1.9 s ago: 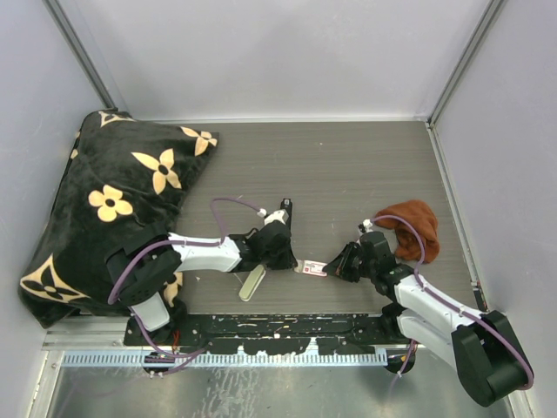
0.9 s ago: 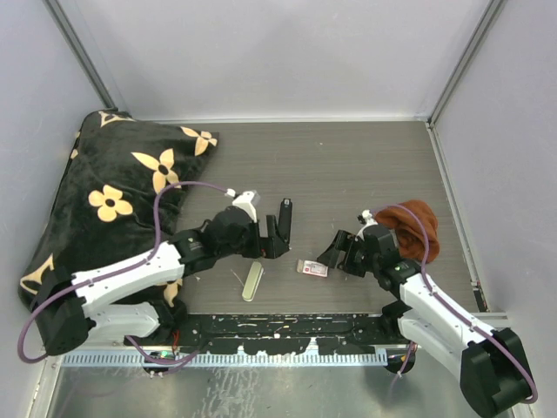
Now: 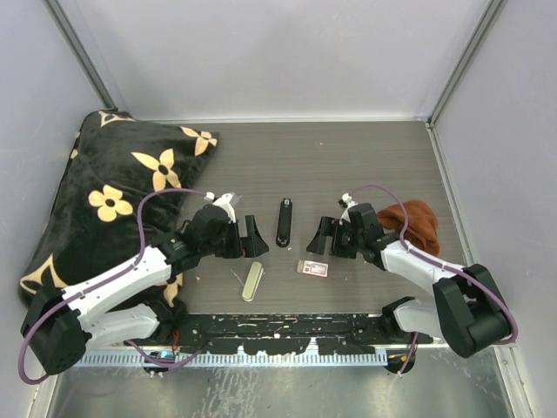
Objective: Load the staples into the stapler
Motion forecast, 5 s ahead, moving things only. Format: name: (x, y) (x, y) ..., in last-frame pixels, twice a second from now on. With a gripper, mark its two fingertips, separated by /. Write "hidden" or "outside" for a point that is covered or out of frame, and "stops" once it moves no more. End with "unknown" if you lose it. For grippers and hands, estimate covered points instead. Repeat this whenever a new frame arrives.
red and white staple box: (312, 268) (308, 275) (304, 277) (302, 277) (299, 277) (297, 276) (294, 276) stops
robot's left gripper: (241, 248)/(267, 247) (243, 248)/(268, 247) (243, 248)/(269, 247) (244, 248)/(269, 247) (247, 251)/(272, 249) (265, 257)/(288, 258) (276, 259)/(290, 259) (282, 260)/(289, 260) (288, 259)/(290, 259) stops
robot's right gripper: (308, 249)/(329, 252) (295, 272)/(315, 270) (299, 287)/(320, 281) (302, 287)/(319, 280) (303, 284)/(316, 280) (298, 284)/(311, 278) (295, 283)/(307, 277) stops

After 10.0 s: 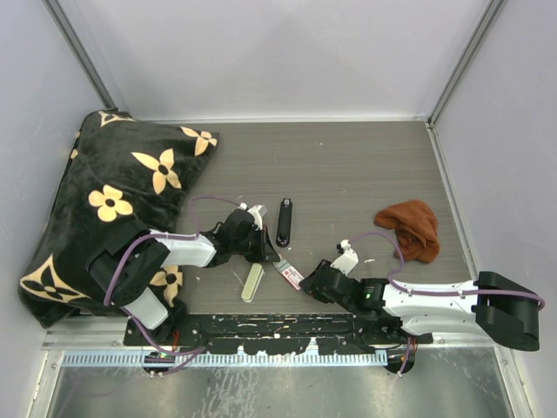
red and white staple box: (291, 274) (290, 273) (290, 273) (292, 265) (292, 263) (293, 264) (294, 264) stops
robot's left gripper: (278, 258)/(279, 258) (278, 258)/(279, 258) (277, 257)/(278, 257) (276, 250)/(277, 250) (273, 248)/(274, 248) (273, 248)/(273, 248) (270, 249)/(274, 249) (265, 246)/(277, 247) (266, 251)/(273, 251) (271, 251)/(272, 251) (273, 250)/(274, 250)
robot's right gripper: (301, 284)/(307, 286) (301, 281)/(304, 283) (303, 278)/(303, 279) (308, 269)/(308, 269) (311, 269)/(311, 269) (313, 270)/(314, 270) (316, 271)/(317, 272) stops

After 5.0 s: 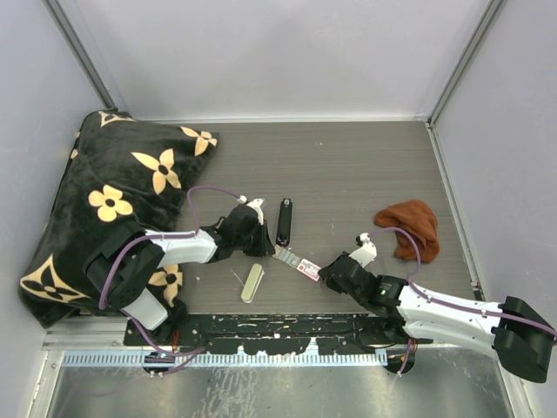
pale green stapler: (252, 283) (252, 283) (252, 283) (252, 283) (252, 283) (255, 285) (268, 295) (273, 294) stops
robot's left gripper: (273, 250)/(274, 250) (271, 250)/(275, 250) (253, 234)/(276, 237) (244, 261)/(272, 269) (247, 268)/(265, 273) (252, 271)/(260, 275) (276, 285)/(281, 292) (275, 260)/(294, 287) (233, 218)/(261, 220) (222, 227)/(249, 225) (219, 229)/(247, 227)
robot's right gripper: (321, 272)/(321, 273) (320, 272)/(325, 275) (321, 261)/(341, 270) (321, 254)/(346, 261) (322, 254)/(347, 261) (323, 254)/(348, 261) (323, 254)/(348, 261) (324, 253)/(350, 259) (296, 242)/(323, 243) (269, 229)/(293, 227) (278, 223)/(290, 222)

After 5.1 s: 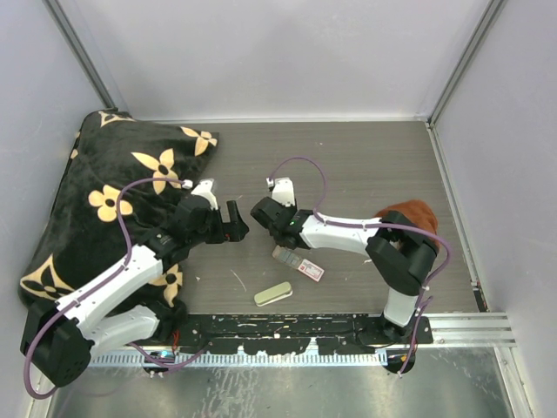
black stapler: hidden (284, 227) (284, 232) (284, 233) (283, 234) (282, 239) stops
robot's left gripper: (219, 229)/(247, 227) (218, 228)/(246, 228) (240, 217)/(266, 219) (269, 200)/(292, 202) (279, 207)/(301, 210) (271, 224)/(293, 228) (291, 224)/(310, 243) (296, 230)/(306, 253) (296, 230)/(302, 245) (299, 231)/(302, 239) (298, 229)/(301, 236)
robot's right gripper: (279, 223)/(290, 221) (283, 225)/(292, 221) (277, 229)/(296, 214) (296, 243)/(318, 234) (298, 242)/(320, 235) (306, 242)/(329, 238) (322, 237)/(345, 241) (326, 241)/(345, 249) (324, 242)/(343, 249) (324, 243)/(342, 251) (322, 240)/(338, 249)

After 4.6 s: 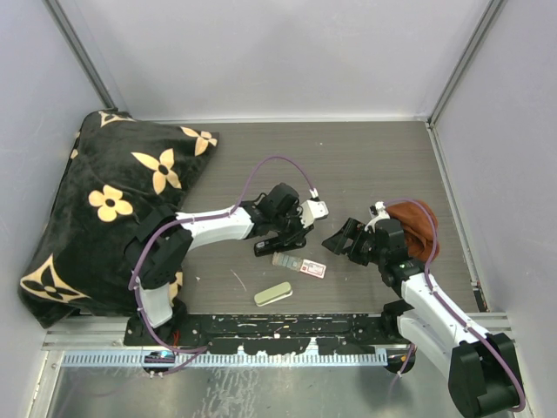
black stapler: (280, 245) (282, 240) (283, 236) (285, 238) (286, 239) (286, 239) (288, 235) (292, 226) (294, 221) stops
robot's left gripper: (299, 232)/(302, 239) (297, 229)/(300, 236) (299, 221)/(302, 229) (301, 222)/(303, 230) (302, 224)/(305, 232) (303, 224)/(305, 232) (300, 210)/(312, 236) (282, 196)/(309, 207) (275, 209)/(304, 214) (275, 209)/(305, 214) (273, 209)/(300, 214)
robot's right gripper: (324, 243)/(342, 251) (321, 240)/(336, 249) (315, 230)/(323, 237) (312, 227)/(316, 232) (309, 229)/(312, 232) (302, 234)/(303, 235) (303, 227)/(305, 229) (299, 224)/(301, 225) (300, 217)/(302, 218) (300, 219)/(302, 220) (301, 221)/(304, 223)

